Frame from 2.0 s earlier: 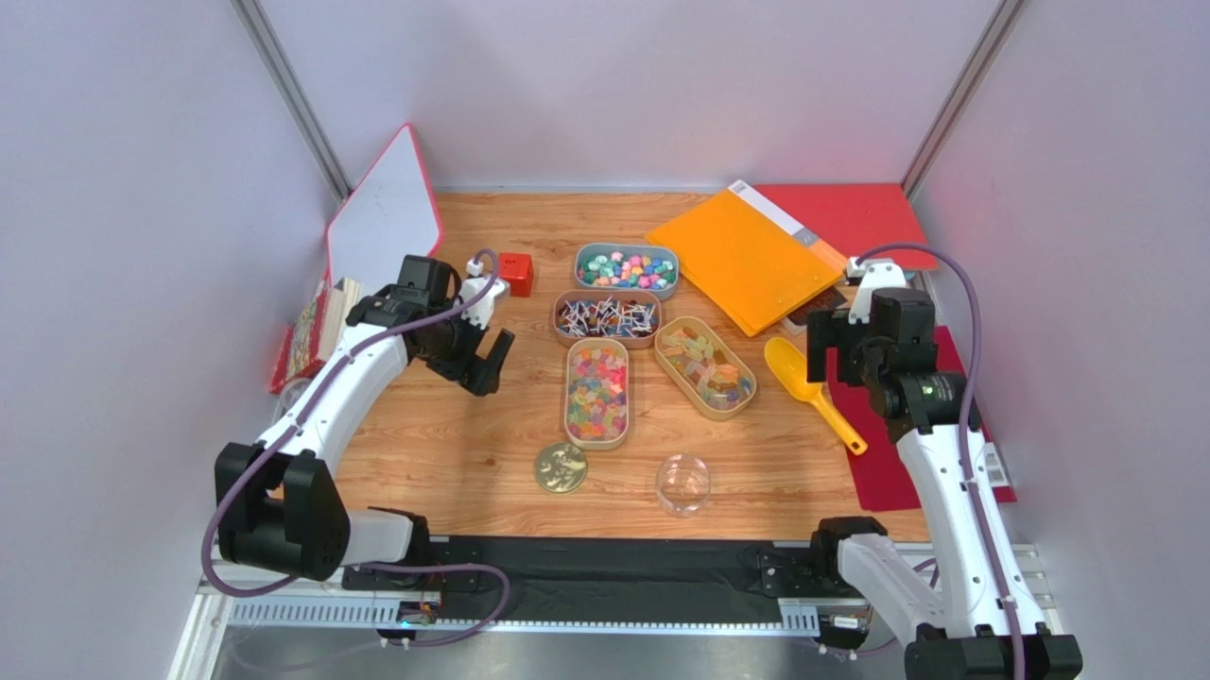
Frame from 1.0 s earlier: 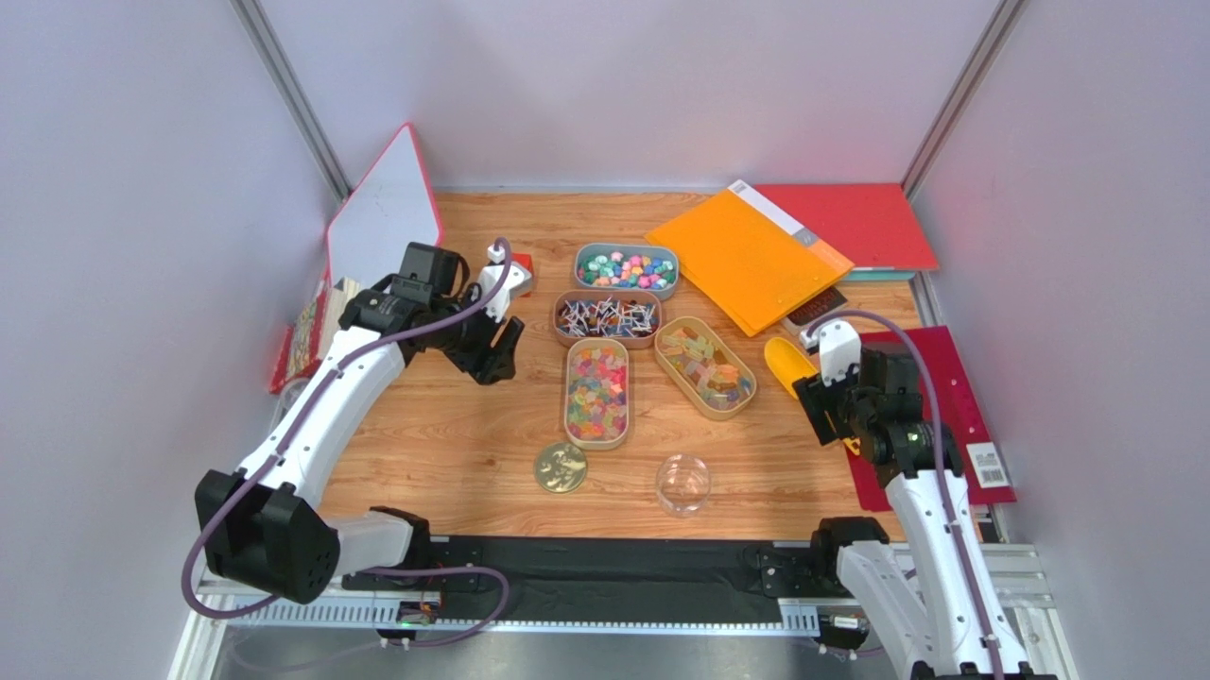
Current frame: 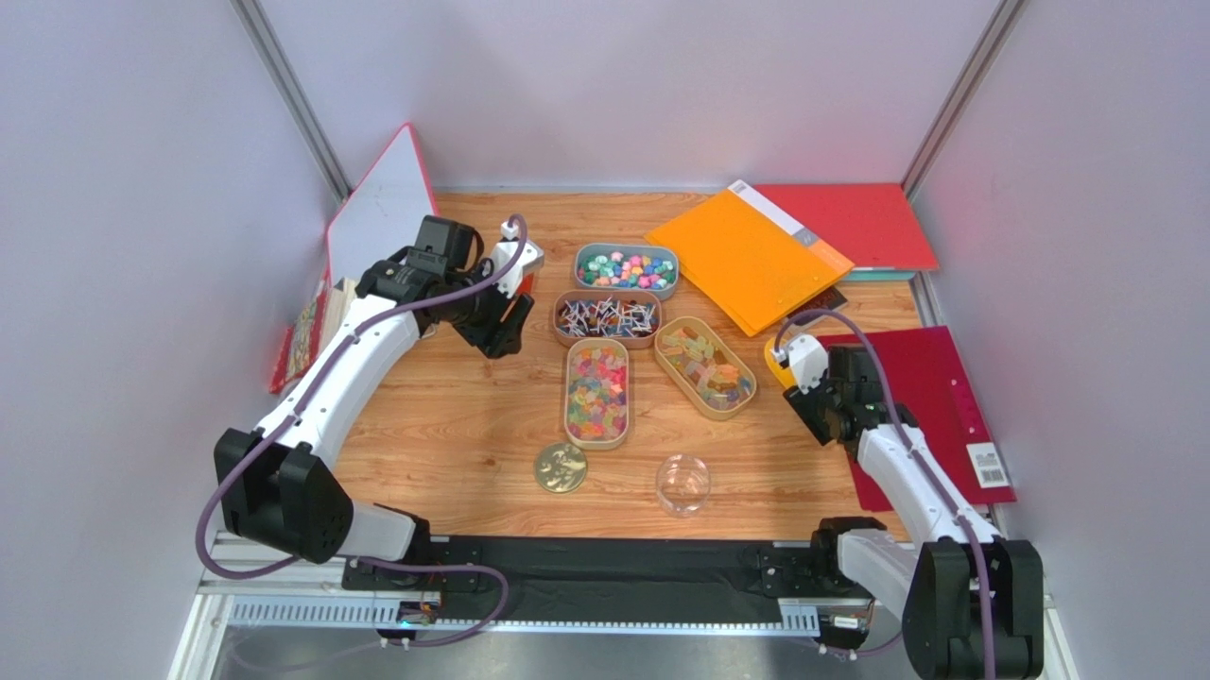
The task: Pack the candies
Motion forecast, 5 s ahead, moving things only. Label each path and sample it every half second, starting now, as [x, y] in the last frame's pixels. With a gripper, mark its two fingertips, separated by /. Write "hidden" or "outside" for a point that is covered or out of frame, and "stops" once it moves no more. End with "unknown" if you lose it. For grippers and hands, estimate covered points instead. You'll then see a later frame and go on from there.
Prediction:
yellow plastic scoop: [809, 389] [804, 382] [772, 332] [718, 327] [707, 333] [703, 335] [706, 332] [702, 329] [693, 336] [684, 359] [676, 346]
robot's left gripper: [498, 328]/[520, 350] [498, 322]/[520, 343] [563, 280]/[579, 301] [614, 293]/[625, 311] [638, 302]/[647, 318] [637, 288]/[647, 303] [633, 286]/[644, 303] [646, 302]/[652, 313] [649, 306]/[649, 306] [640, 337]/[640, 337] [636, 323]/[636, 323]
robot's right gripper: [821, 422]/[844, 406] [828, 418]/[832, 415] [798, 369]/[803, 362] [748, 356]/[752, 347] [735, 359]/[739, 350] [737, 359]/[741, 349] [739, 358]/[743, 349] [732, 352]/[736, 343] [727, 355]/[730, 345] [728, 356]/[768, 296] [722, 388]/[740, 336]

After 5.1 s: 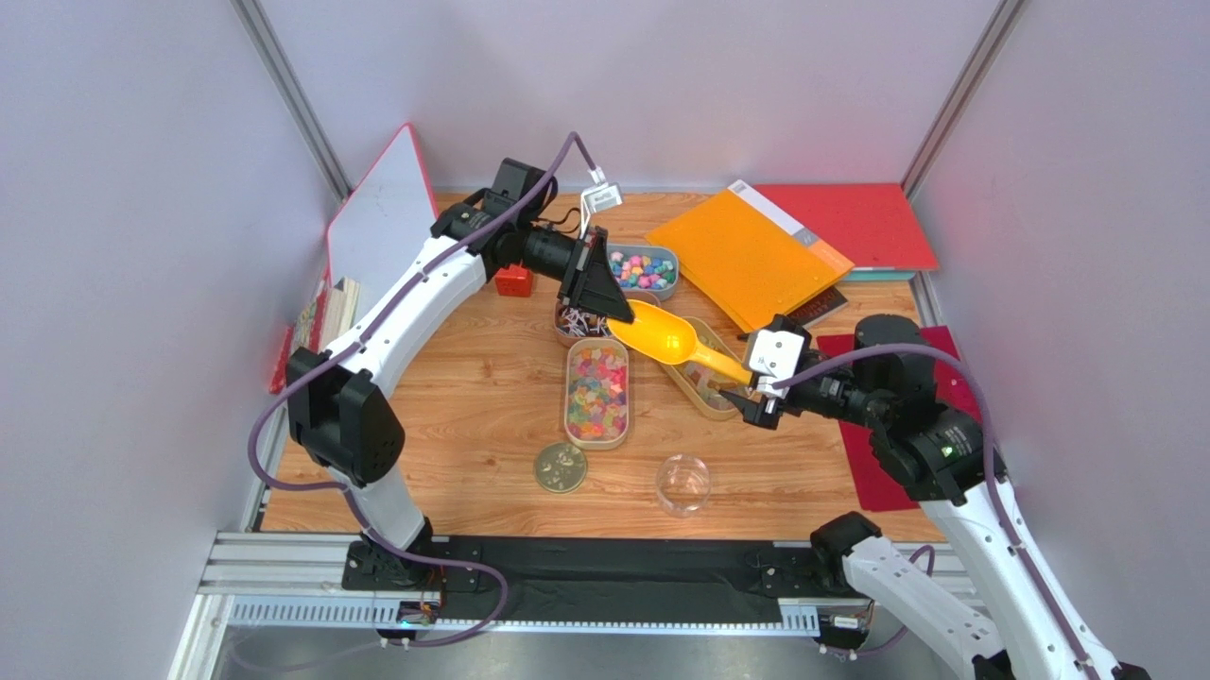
yellow plastic scoop: [675, 344] [673, 344] [671, 344] [677, 346] [667, 331] [667, 331] [667, 331] [674, 336] [709, 362] [747, 382] [779, 394]
robot's left gripper: [635, 319]/[635, 319] [638, 315]/[638, 315] [635, 317]/[635, 317] [637, 322]/[637, 322] [624, 310]/[624, 310] [624, 310]/[624, 310] [625, 309]/[625, 309] [621, 305]/[625, 312] [569, 333]/[574, 340] [555, 377]/[555, 377] [562, 389]/[562, 389]
robot's right gripper: [720, 390]/[736, 339] [711, 387]/[721, 346] [708, 387]/[719, 347] [718, 387]/[733, 337] [721, 399]/[738, 343] [706, 380]/[722, 333] [701, 365]/[711, 336] [706, 358]/[710, 347] [743, 384]/[749, 373] [781, 401]/[788, 392] [804, 413]/[811, 404]

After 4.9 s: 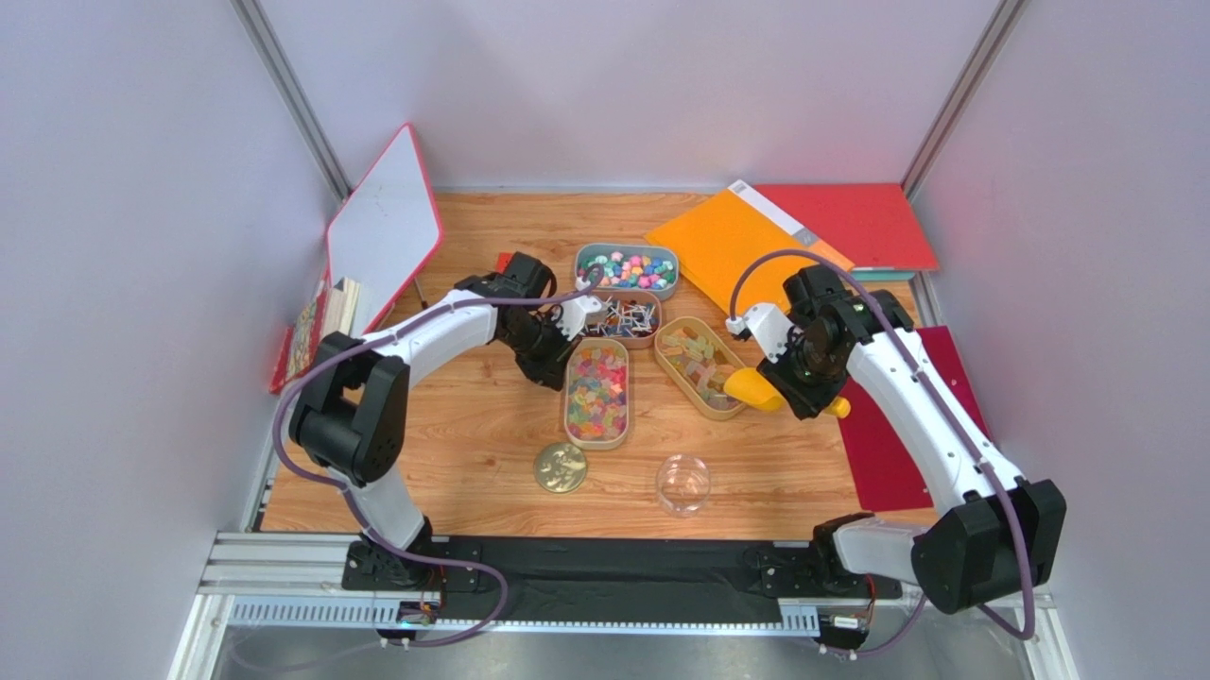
yellow plastic scoop: [779, 395] [783, 391] [772, 385] [764, 378] [747, 373] [719, 357] [703, 341] [696, 339] [701, 341] [726, 358] [740, 430]
oval tray of multicoloured gummies: [597, 391] [607, 393] [635, 395] stops
tan tray of yellow-orange candies: [705, 366] [705, 366] [705, 366] [709, 366] [702, 362] [683, 348] [671, 334] stops
pink tray of lollipops: [607, 317] [607, 317] [607, 317] [607, 317] [601, 317] [582, 315] [567, 315] stops
robot's left gripper: [562, 388]/[562, 388] [574, 406]/[574, 406] [604, 409]/[604, 409] [603, 400]/[607, 406] [589, 380]/[595, 392] [570, 373]/[578, 386] [545, 359]/[556, 373] [532, 361]/[543, 375] [531, 343]/[542, 358] [520, 315]/[554, 353] [533, 342]/[559, 373]
robot's right gripper: [804, 413]/[810, 404] [808, 408]/[815, 399] [799, 399]/[805, 390] [791, 393]/[798, 385] [775, 388]/[780, 380] [756, 382]/[761, 375] [733, 356]/[739, 348] [724, 360]/[730, 353] [720, 365]/[726, 358] [777, 385]/[780, 374] [809, 415]/[805, 403]

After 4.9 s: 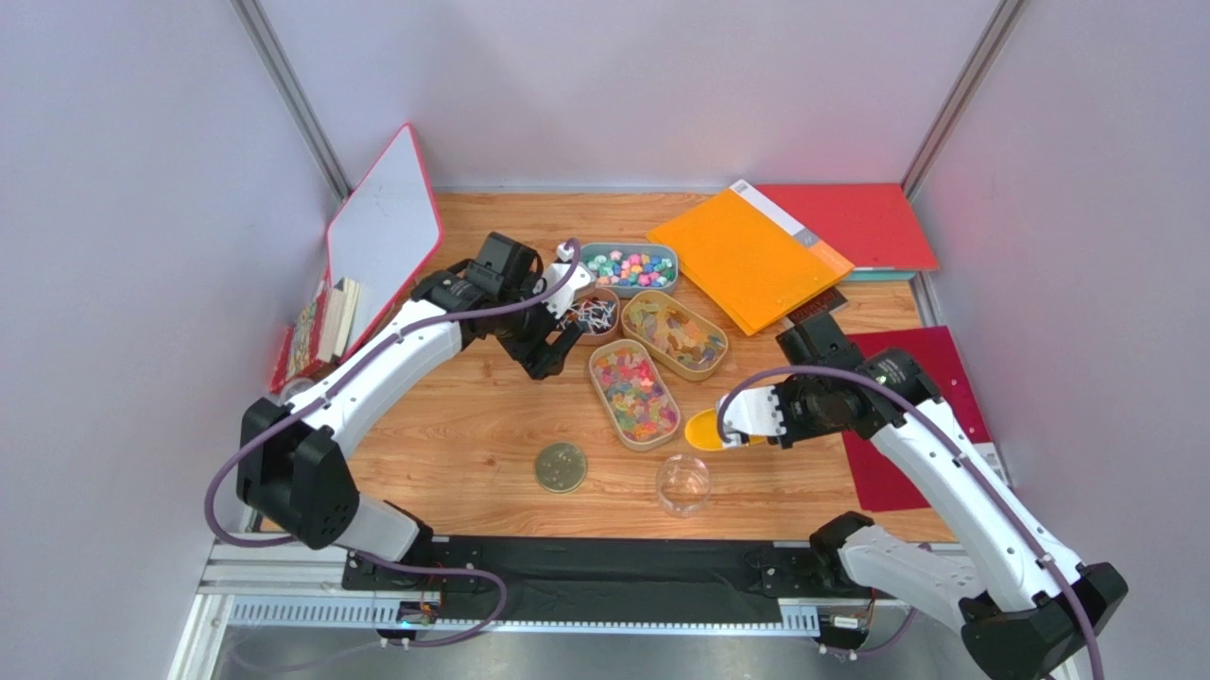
yellow plastic scoop: [741, 427] [732, 446] [733, 439] [694, 386] [663, 350] [664, 340] [692, 316] [728, 330] [746, 350] [758, 366] [748, 373]
oval tray of multicoloured gummies: [635, 395] [635, 395] [635, 395] [635, 395] [635, 395] [635, 395] [635, 395] [635, 395] [650, 386] [665, 378] [663, 374]
robot's left gripper: [533, 338]/[560, 370] [533, 331]/[561, 362] [529, 322]/[560, 354] [570, 344]/[570, 344] [614, 316]/[614, 316] [620, 315]/[620, 315] [613, 313]/[613, 313] [575, 402]/[575, 402] [616, 424]/[616, 424] [668, 402]/[668, 402] [607, 345]/[607, 345]
robot's right gripper: [809, 416]/[806, 404] [795, 412]/[788, 401] [792, 407]/[785, 397] [765, 375]/[761, 363] [723, 365]/[723, 353] [713, 352]/[715, 339] [713, 333]/[718, 321] [756, 350]/[763, 340] [768, 365]/[775, 356] [782, 380]/[789, 371] [774, 382]/[779, 372]

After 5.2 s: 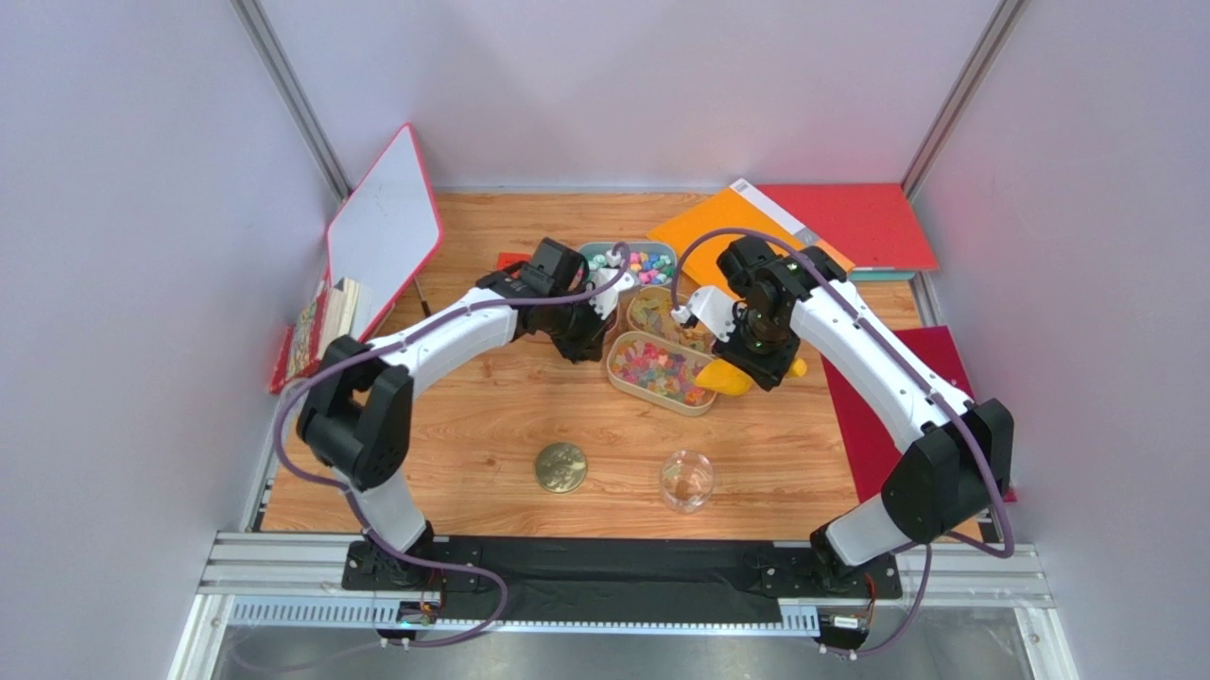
yellow plastic scoop: [745, 376] [741, 374] [726, 371] [714, 371] [702, 378] [690, 378] [682, 379] [676, 385] stops
robot's left gripper: [601, 358]/[601, 358] [598, 367]/[598, 367] [607, 367]/[607, 367] [607, 370]/[607, 370] [607, 369]/[607, 369] [607, 367]/[607, 367] [599, 369]/[599, 369] [580, 373]/[580, 373] [561, 369]/[561, 369] [548, 367]/[548, 367] [544, 373]/[544, 373]
robot's right gripper: [770, 383]/[775, 373] [768, 381]/[772, 370] [754, 376]/[757, 366] [742, 374]/[744, 364] [725, 379]/[727, 369] [718, 382]/[721, 372] [712, 388]/[716, 379] [705, 398]/[710, 389] stops

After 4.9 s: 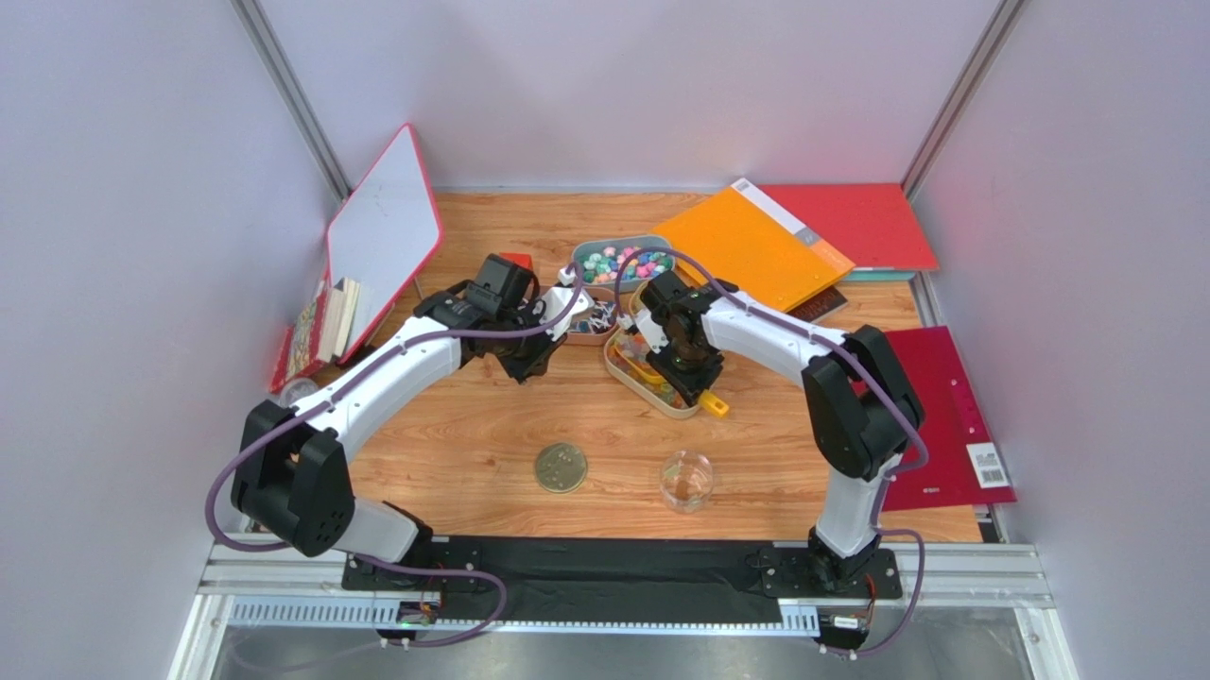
yellow plastic scoop: [671, 382] [675, 363] [688, 363] [727, 437] [750, 458] [746, 452] [742, 448] stops
robot's left gripper: [544, 372]/[544, 372] [543, 373]/[543, 373] [533, 349]/[534, 351] [519, 324]/[553, 361] [503, 319]/[539, 358] [495, 312]/[533, 351] [492, 312]/[530, 350] [488, 310]/[528, 348] [501, 313]/[537, 353] [531, 326]/[547, 373] [554, 286]/[570, 332]
robot's right gripper: [695, 400]/[702, 392] [702, 392]/[709, 385] [724, 398]/[730, 389] [795, 463]/[795, 450] [826, 456]/[823, 444] [832, 436]/[828, 424] [807, 428]/[802, 416] [799, 421]/[794, 410] [789, 420]/[784, 408] stops

